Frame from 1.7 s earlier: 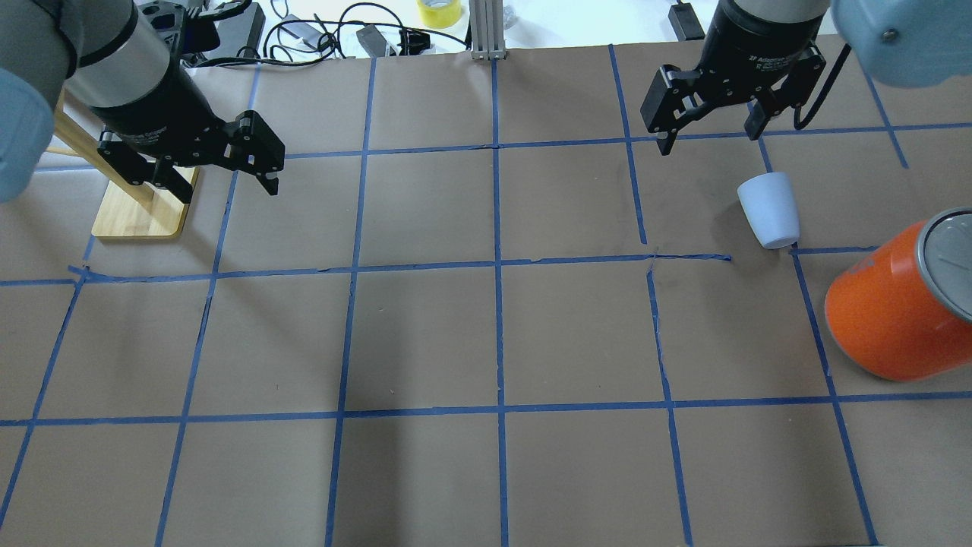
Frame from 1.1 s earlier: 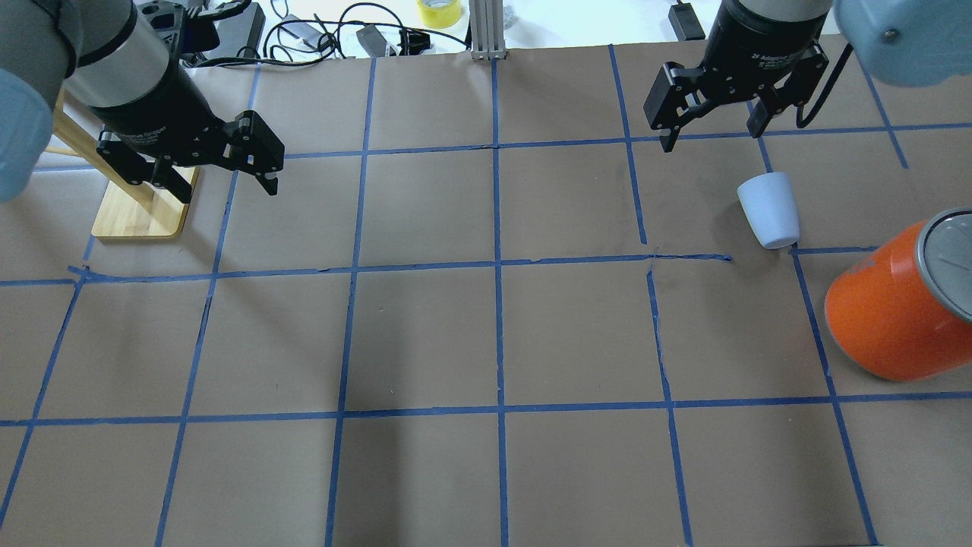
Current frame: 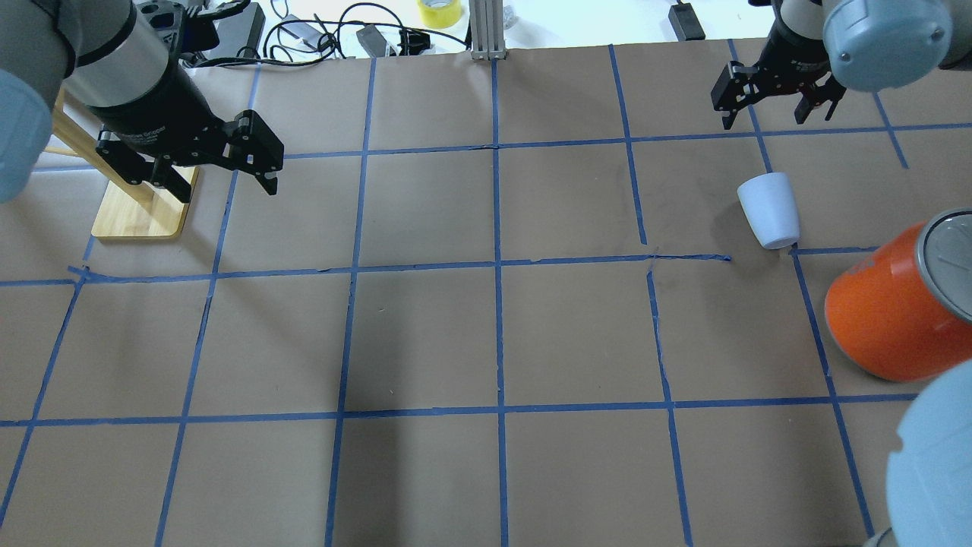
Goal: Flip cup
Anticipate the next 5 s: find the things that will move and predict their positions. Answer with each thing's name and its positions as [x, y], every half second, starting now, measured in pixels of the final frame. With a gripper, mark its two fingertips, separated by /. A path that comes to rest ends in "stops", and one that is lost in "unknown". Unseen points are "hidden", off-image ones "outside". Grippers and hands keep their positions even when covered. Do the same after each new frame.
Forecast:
pale blue cup: [768, 210] [768, 210] [768, 210] [768, 210] [768, 210] [768, 210] [754, 204] [734, 197] [653, 204] [576, 219] [507, 236]
robot's left gripper: [192, 196]/[271, 187] [192, 196]/[271, 187] [192, 195]/[271, 187] [192, 195]/[271, 187] [192, 195]/[271, 187] [191, 194]/[270, 186] [190, 194]/[269, 186] [186, 194]/[266, 185] [182, 194]/[263, 185] [163, 190]/[244, 181] [148, 196]/[229, 185]
robot's right gripper: [730, 122]/[796, 118] [755, 159]/[814, 153] [746, 189]/[802, 183] [743, 195]/[796, 189] [745, 203]/[797, 198] [741, 205]/[785, 201] [751, 210]/[769, 209] [726, 192]/[742, 189] [632, 200]/[647, 194] [540, 210]/[552, 199] [486, 237]/[494, 224]

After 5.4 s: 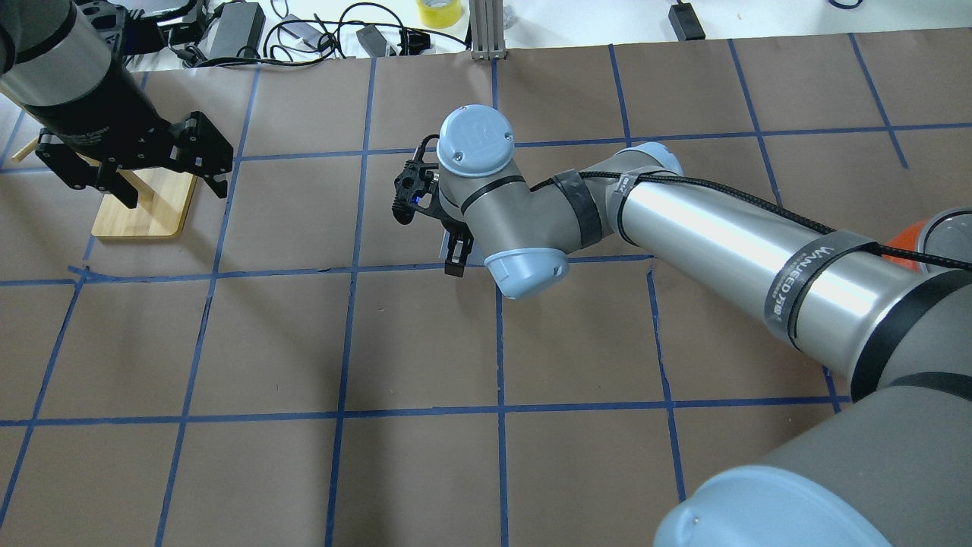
robot's left gripper: [139, 202]/[222, 192] [138, 209]/[221, 200] [141, 213]/[223, 203] [139, 224]/[222, 214] [137, 229]/[221, 220] [141, 227]/[223, 217] [139, 226]/[221, 218] [215, 210]/[284, 195] [322, 201]/[375, 182] [376, 208]/[424, 192] [405, 226]/[449, 210]
robot's right gripper: [461, 251]/[465, 236] [459, 257]/[460, 241] [457, 257]/[458, 242] [454, 258]/[456, 243] [446, 266]/[448, 241] [448, 264]/[453, 214] [506, 216]/[519, 162] [619, 189]/[651, 139] [665, 163]/[728, 125] [682, 142]/[768, 123] [683, 138]/[772, 127]

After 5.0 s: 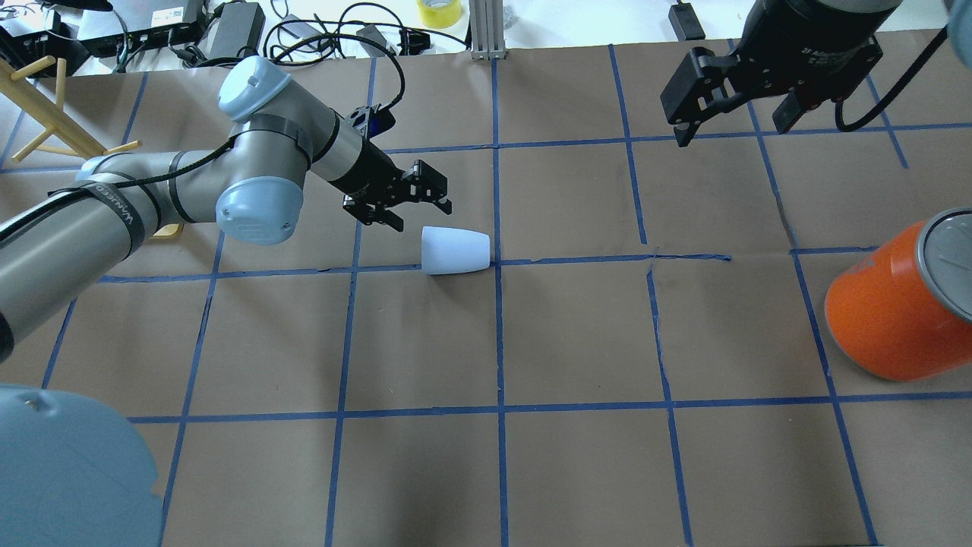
pale blue cup: [456, 251] [456, 251] [442, 240] [427, 229] [396, 202] [349, 170] [311, 176] [288, 182] stops
robot's left gripper: [404, 225]/[448, 209] [416, 240]/[458, 224] [444, 240]/[462, 231] [441, 205]/[446, 202] [409, 184]/[412, 182] [356, 136]/[360, 136] [317, 150]/[320, 150] [304, 166]/[307, 166] [291, 167]/[316, 167] [259, 156]/[316, 154] [204, 153]/[277, 147]

